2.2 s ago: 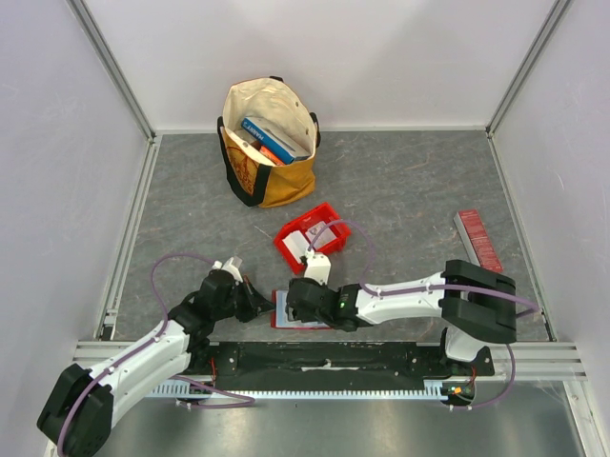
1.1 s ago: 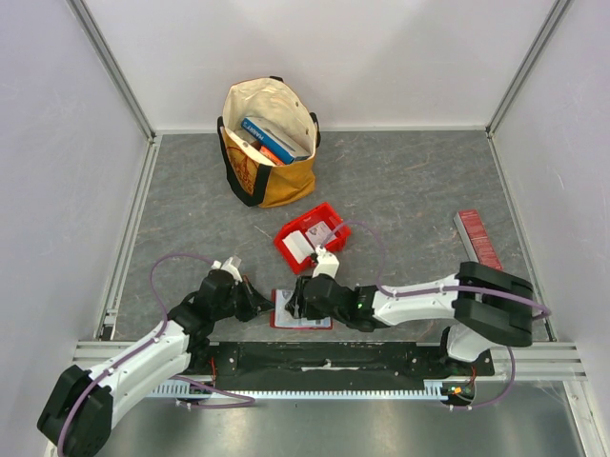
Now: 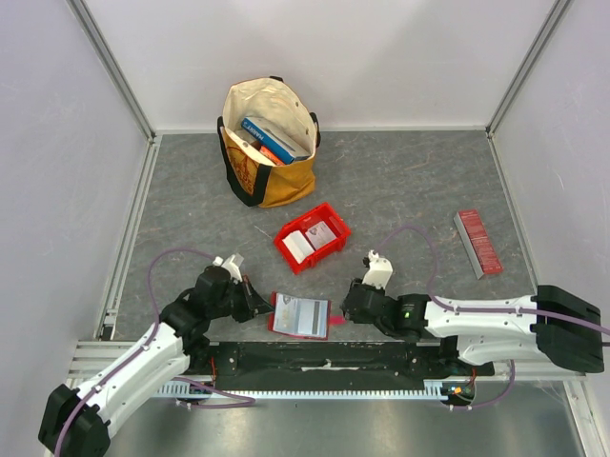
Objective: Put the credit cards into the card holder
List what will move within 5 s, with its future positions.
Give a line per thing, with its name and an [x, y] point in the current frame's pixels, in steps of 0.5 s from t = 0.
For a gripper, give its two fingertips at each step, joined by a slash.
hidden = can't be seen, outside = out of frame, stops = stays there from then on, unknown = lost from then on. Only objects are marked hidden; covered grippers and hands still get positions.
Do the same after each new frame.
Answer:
robot's left gripper: [274, 309]/[274, 309] [273, 308]/[273, 308] [274, 303]/[274, 303] [289, 299]/[290, 298] [310, 312]/[315, 312] [316, 316]/[320, 317] [313, 304]/[317, 305] [303, 306]/[304, 306] stops
robot's right gripper: [342, 305]/[350, 306] [336, 315]/[345, 315] [336, 314]/[336, 314] [332, 311]/[332, 311] [331, 310]/[331, 310] [328, 307]/[333, 307] [344, 302]/[348, 302] [352, 313]/[355, 313] [341, 310]/[342, 310] [331, 310]/[333, 310] [323, 309]/[325, 309]

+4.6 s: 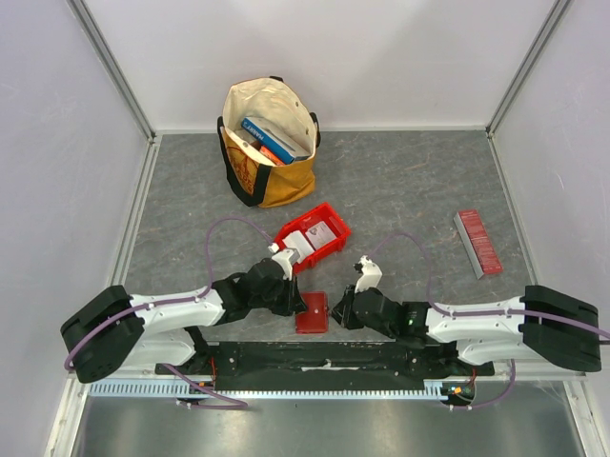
robot's right gripper: [330, 312]/[331, 312] [323, 307]/[325, 307] [321, 304]/[324, 303] [320, 304]/[323, 304] [315, 306]/[318, 306] [313, 306]/[316, 306] [314, 308]/[315, 308] [315, 310]/[315, 310] [313, 310]/[314, 310] [313, 311]/[316, 310] [318, 313]/[320, 312]

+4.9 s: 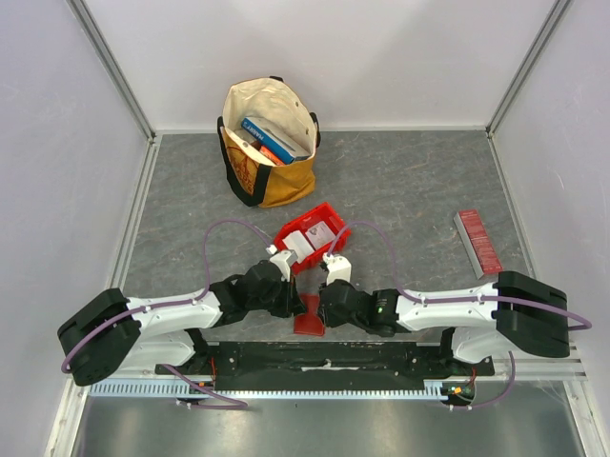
robot's left gripper: [306, 309]/[306, 309] [306, 309]/[306, 309] [306, 309]/[306, 309] [306, 309]/[306, 309] [305, 309]/[305, 309] [305, 309]/[305, 310] [304, 310]/[304, 310] [302, 308]/[306, 309] [270, 289]/[294, 290] [242, 277]/[267, 271] [221, 268]/[246, 254]
robot's right gripper: [318, 313]/[320, 312] [318, 313]/[320, 313] [318, 313]/[320, 312] [317, 313]/[318, 312] [315, 311]/[315, 311] [313, 312]/[313, 312] [313, 311]/[313, 311] [317, 308]/[323, 306] [352, 270]/[383, 272] [375, 260]/[405, 266] [386, 254]/[415, 262]

